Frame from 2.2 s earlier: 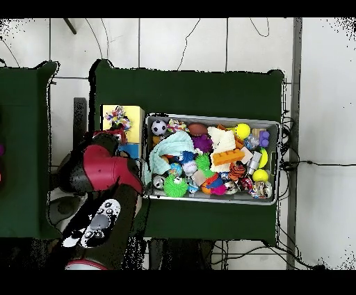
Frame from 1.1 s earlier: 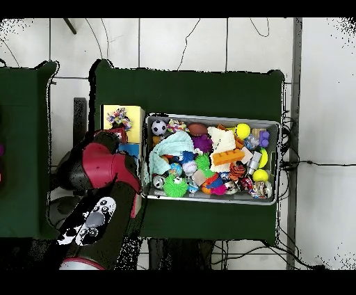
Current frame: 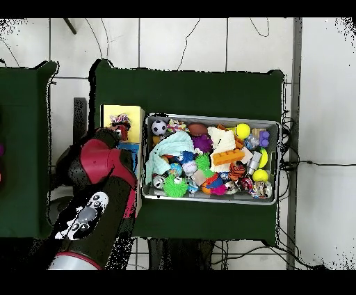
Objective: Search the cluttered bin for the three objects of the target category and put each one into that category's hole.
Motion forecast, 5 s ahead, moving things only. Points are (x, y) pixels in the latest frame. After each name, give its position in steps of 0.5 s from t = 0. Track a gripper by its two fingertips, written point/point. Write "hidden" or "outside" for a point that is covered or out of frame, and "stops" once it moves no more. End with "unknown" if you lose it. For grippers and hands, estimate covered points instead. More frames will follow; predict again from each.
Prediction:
gripper: (124, 120)/(124, 120) (124, 120)/(124, 120) (124, 119)/(126, 118) (122, 119)/(129, 118) (122, 119)/(129, 118) (126, 119)/(126, 119) (126, 120)/(126, 120) (124, 121)/(130, 120) stops

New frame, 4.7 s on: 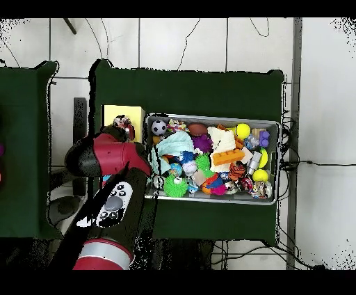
gripper: (126, 122)/(132, 121) (126, 122)/(131, 122) (126, 124)/(126, 124) (127, 124)/(127, 124) (127, 124)/(127, 124) (127, 124)/(129, 124) (128, 124)/(128, 124) (128, 124)/(128, 124) (128, 124)/(128, 124) (127, 128)/(127, 128) (126, 133)/(126, 133)

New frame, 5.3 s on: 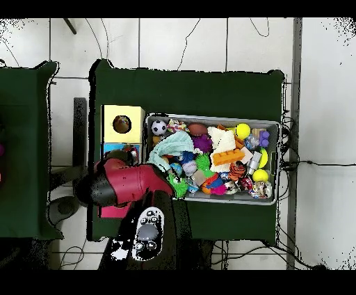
gripper: (131, 145)/(131, 145) (134, 149)/(134, 149) (139, 147)/(139, 147) (145, 147)/(145, 147) (165, 157)/(165, 157) (178, 165)/(178, 165) (179, 167)/(179, 167) (175, 172)/(175, 172) (180, 172)/(180, 172) stops

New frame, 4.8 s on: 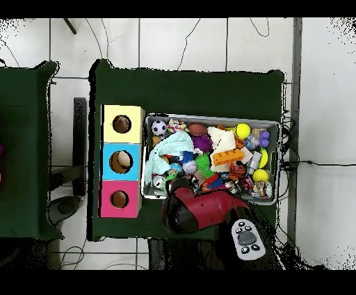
gripper: (184, 172)/(184, 172) (176, 173)/(176, 173) (176, 173)/(176, 173) (176, 170)/(176, 170) (178, 167)/(178, 167) (186, 164)/(186, 164) (191, 162)/(191, 162) (204, 163)/(204, 163) (219, 166)/(219, 166) (224, 168)/(224, 168) (221, 168)/(221, 168)

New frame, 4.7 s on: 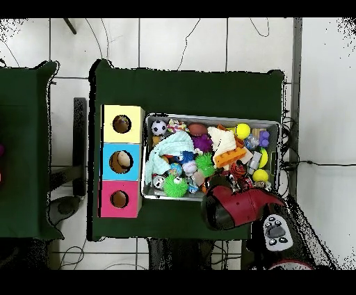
green spiky ball with eyes: (176, 186) (176, 186) (176, 186) (176, 186) (176, 186) (174, 186) (171, 185) (170, 185) stops
multicoloured spiky caterpillar toy: hidden hidden (216, 181) (214, 182) (209, 183) (202, 189) (200, 191) stops
gripper: (221, 168)/(221, 168) (220, 168)/(220, 168) (217, 169)/(217, 169) (212, 174)/(212, 174) (206, 182)/(206, 182) (194, 190)/(194, 190) (189, 192)/(189, 192) (183, 192)/(183, 192) (176, 194)/(176, 194) (171, 190)/(171, 190) (161, 186)/(161, 186)

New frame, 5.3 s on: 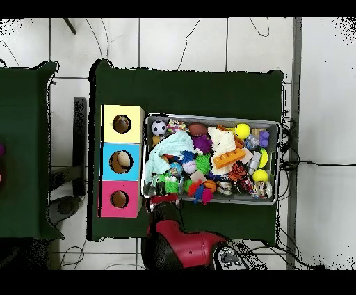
mint green towel: (167, 152) (167, 152) (167, 152) (167, 148) (165, 142) stops
blue spiky toy: (187, 157) (187, 157) (187, 157) (187, 155) (186, 150) (186, 149) (187, 150) (188, 153) (189, 157) hidden hidden
gripper: (162, 183)/(162, 183) (169, 175)/(169, 175) (171, 159)/(171, 159) (176, 148)/(176, 148) (173, 133)/(173, 133) (168, 125)/(168, 125) (172, 125)/(172, 125) (178, 125)/(178, 125) (184, 131)/(184, 131) (187, 137)/(187, 137) (191, 137)/(191, 137)

